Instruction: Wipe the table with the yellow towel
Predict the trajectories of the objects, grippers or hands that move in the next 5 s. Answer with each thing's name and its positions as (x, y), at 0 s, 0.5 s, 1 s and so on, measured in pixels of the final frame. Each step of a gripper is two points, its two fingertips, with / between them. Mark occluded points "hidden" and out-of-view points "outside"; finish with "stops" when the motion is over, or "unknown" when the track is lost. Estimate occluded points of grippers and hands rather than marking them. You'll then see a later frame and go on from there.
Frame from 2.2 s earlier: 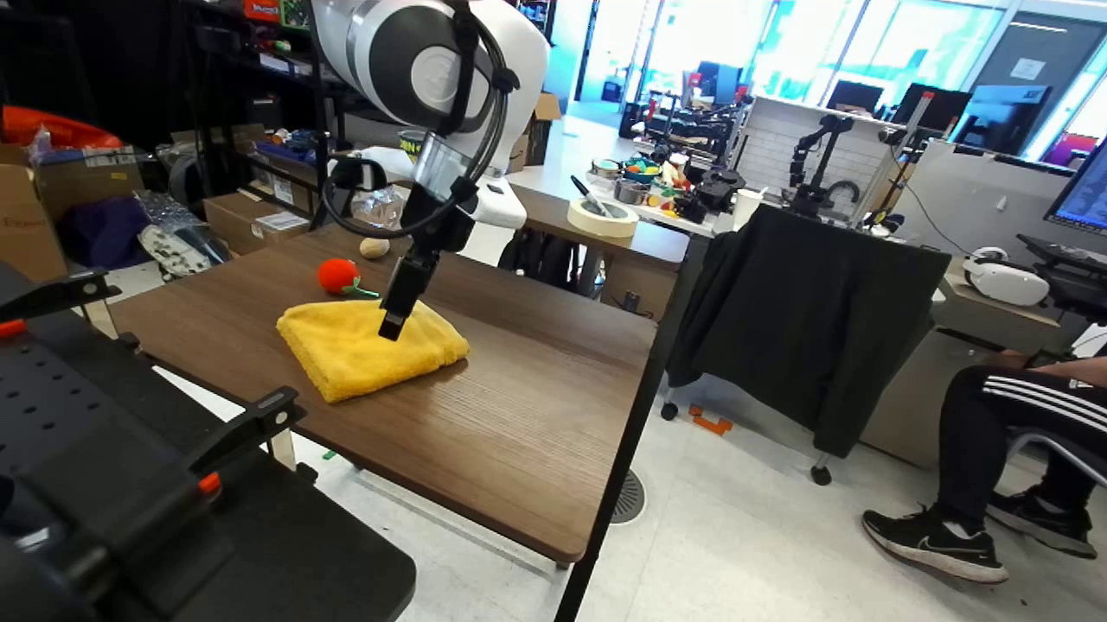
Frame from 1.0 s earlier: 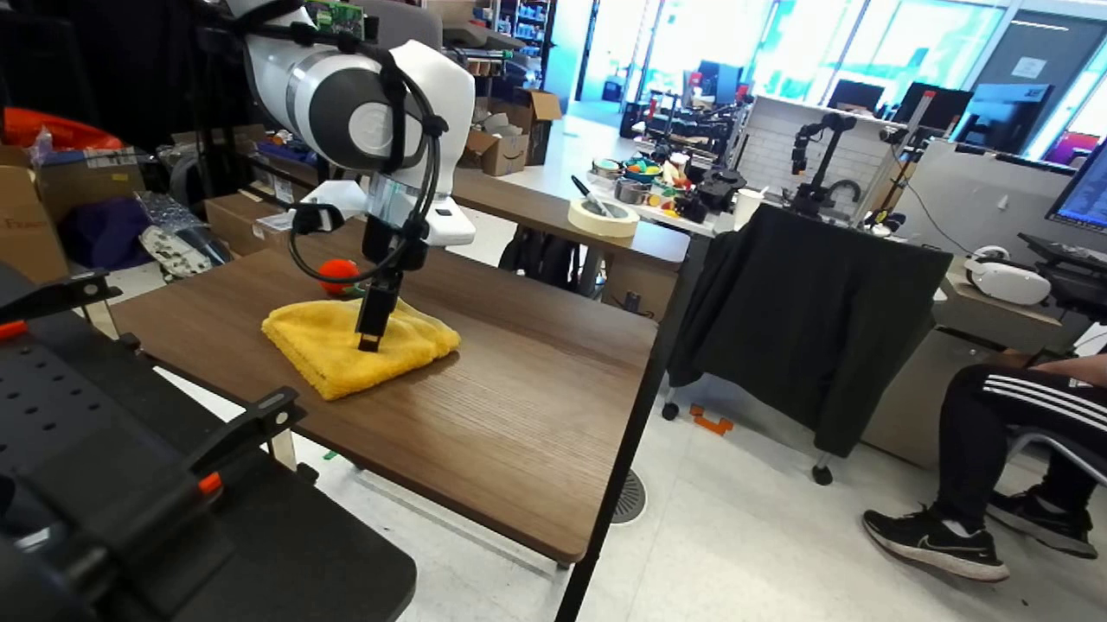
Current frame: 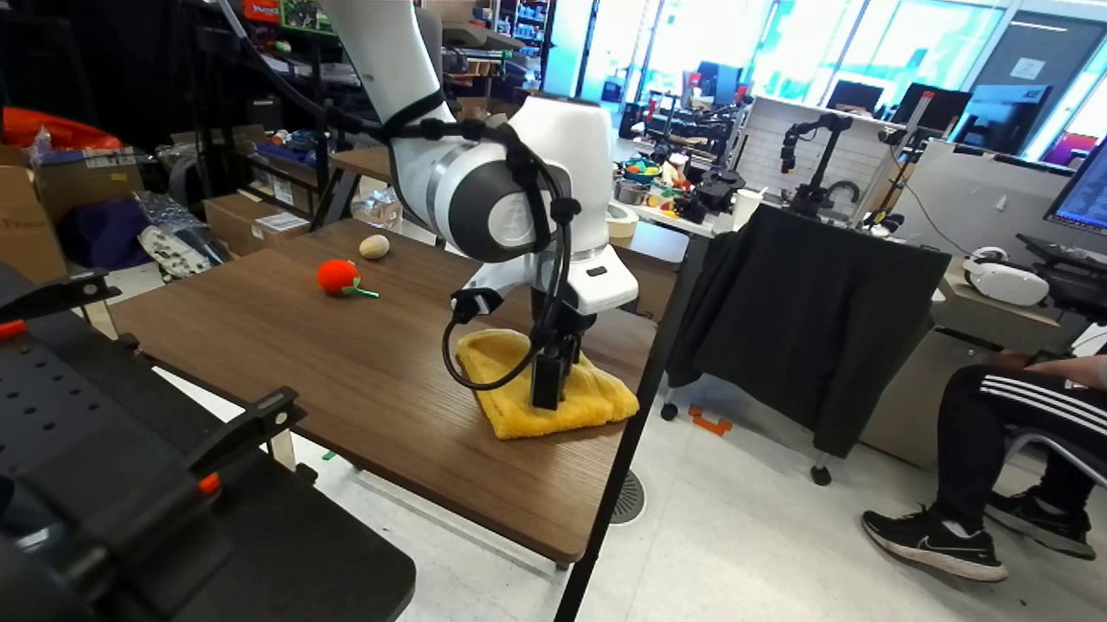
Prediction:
yellow towel: (541, 385) (508, 340) (483, 319) (471, 333) (452, 343) (417, 339) (430, 342) (498, 354) (503, 340) (471, 316) (527, 382)
gripper: (554, 417)/(569, 373) (487, 352)/(503, 315) (529, 363)/(551, 326) (533, 401)/(555, 365) (427, 365)/(449, 336) (373, 342)/(396, 320) (438, 366)/(459, 338) (552, 404)/(579, 367) (502, 374)/(528, 342) (464, 346)/(490, 318) (522, 419)/(561, 389)

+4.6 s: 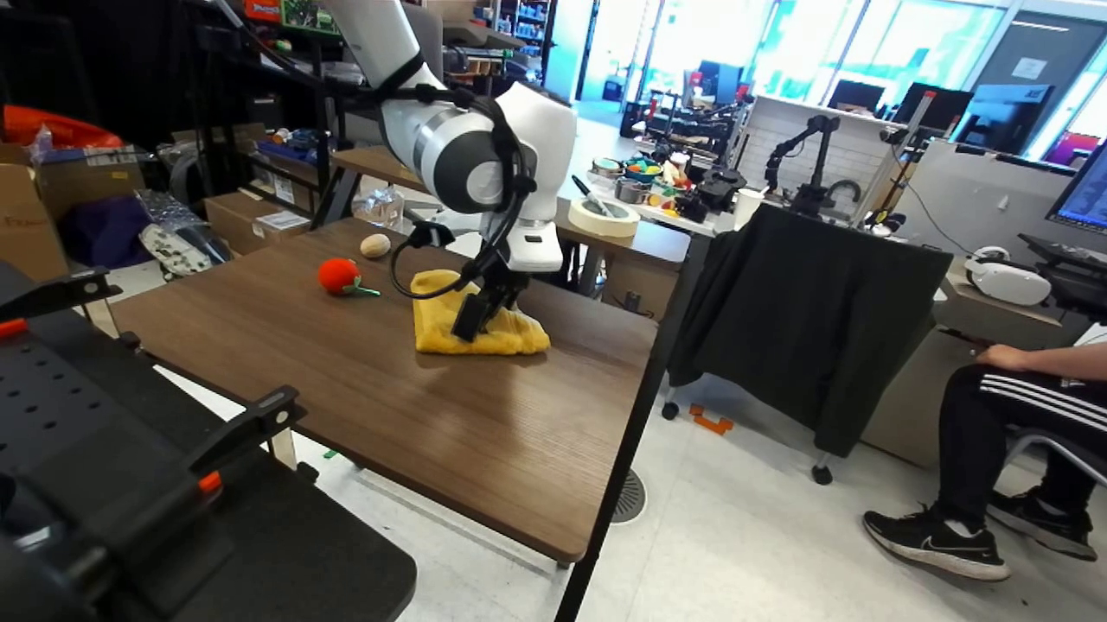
yellow towel: (474, 318) (535, 394) (521, 413) (489, 397) (457, 380) (489, 355) (521, 330) (488, 331) (465, 348) (455, 389) (445, 431)
gripper: (472, 353)/(499, 325) (531, 438)/(572, 407) (514, 455)/(556, 420) (462, 430)/(495, 392) (456, 415)/(486, 378) (441, 351)/(466, 323) (519, 365)/(549, 339) (547, 394)/(577, 362) (414, 354)/(437, 321) (275, 356)/(296, 324) (373, 432)/(403, 391)

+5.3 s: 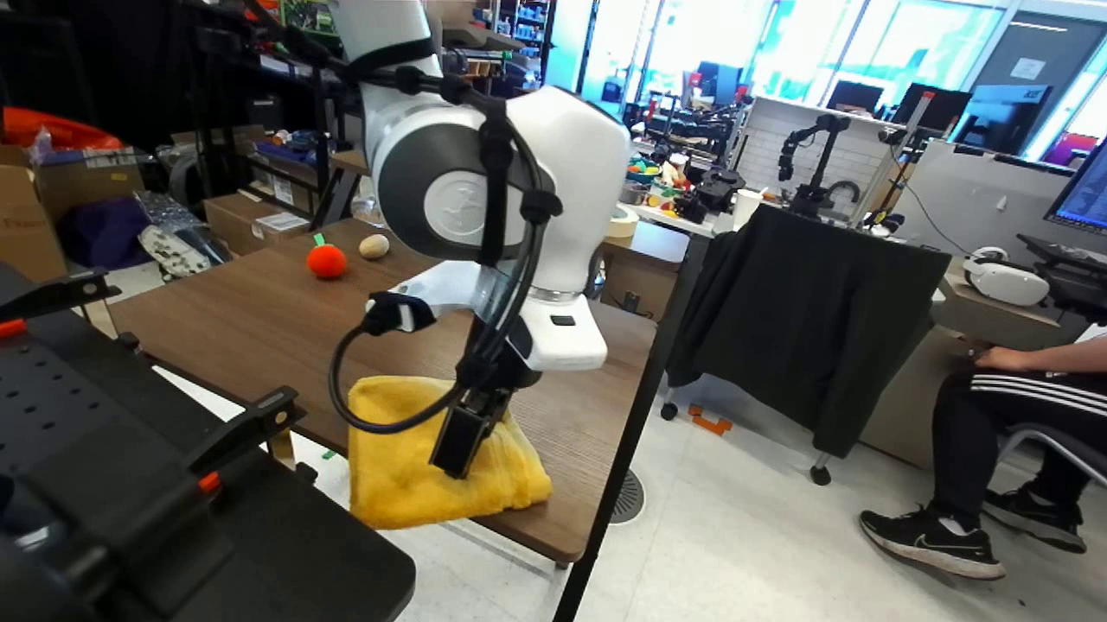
yellow towel: (439, 453) (495, 446) (465, 381) (432, 334) (405, 328) (379, 323) (365, 349) (358, 365) stops
gripper: (453, 485)/(487, 433) (504, 488)/(542, 432) (486, 393)/(518, 347) (427, 345)/(452, 305) (397, 305)/(416, 268) (374, 339)/(385, 300) (358, 368)/(349, 330) (395, 342)/(376, 312) (394, 340)/(376, 310) (393, 269)/(368, 245) (385, 258)/(362, 234)

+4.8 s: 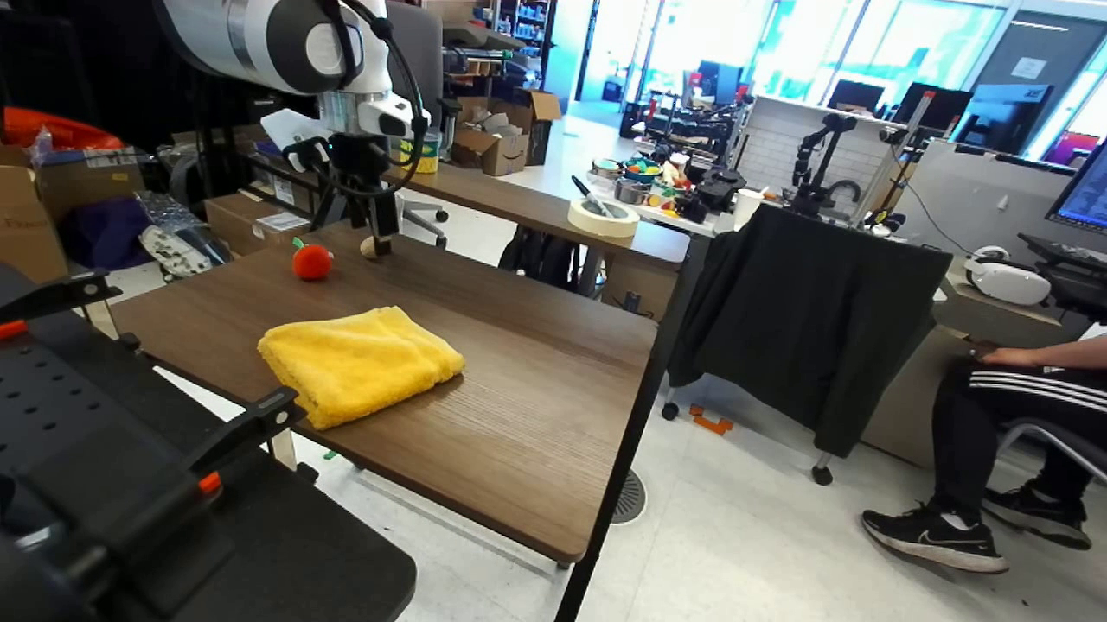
beige toy potato: (374, 247) (374, 247) (374, 247) (374, 246) (377, 243) (387, 234) (398, 226) (469, 253) (574, 321) (577, 386) (574, 374)
gripper: (383, 254)/(361, 229) (385, 260)/(363, 235) (413, 236)/(387, 212) (406, 253)/(378, 231) (404, 256)/(375, 234) (392, 256)/(368, 236) (392, 249)/(387, 245) (477, 238)/(476, 238) (592, 344)/(592, 344) (580, 401)/(580, 401) (563, 368)/(552, 347)

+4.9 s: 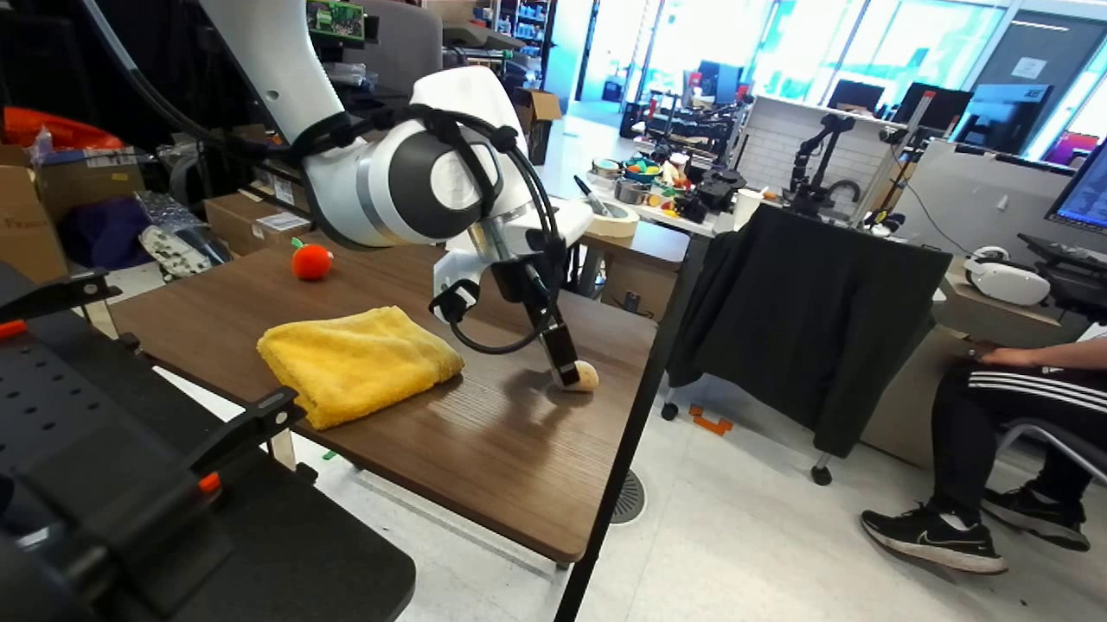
yellow towel: (358, 365) (358, 365) (358, 365) (357, 366) (372, 366) (434, 355) (431, 322) (427, 289) (442, 283) (483, 318) (419, 275)
gripper: (570, 382)/(560, 363) (481, 283)/(465, 252) (392, 317)/(380, 286) (363, 366)/(348, 338) (374, 373)/(359, 344) (430, 392)/(427, 355) (424, 314)/(432, 280) (388, 284)/(395, 254) (446, 315)/(454, 284) (491, 373)/(505, 339) (401, 289)/(408, 258)

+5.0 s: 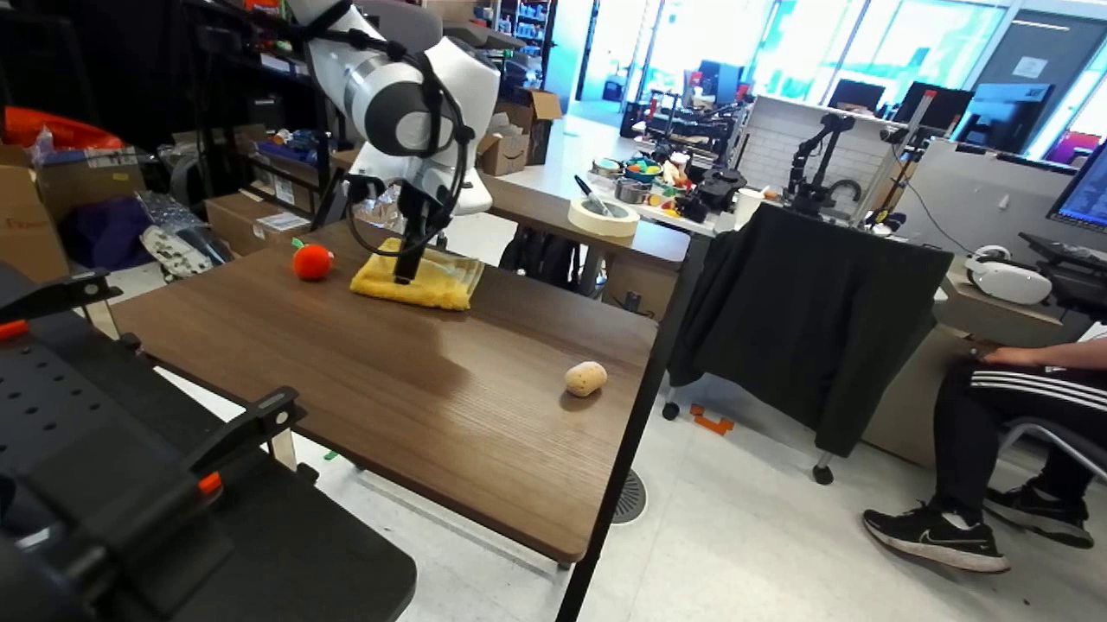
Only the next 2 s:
yellow towel: (419, 275) (404, 270) (434, 303) (419, 344) (348, 332)
gripper: (401, 289)/(408, 258) (360, 281)/(366, 251) (414, 327)/(424, 297) (389, 379)/(401, 342) (326, 312)/(321, 279)

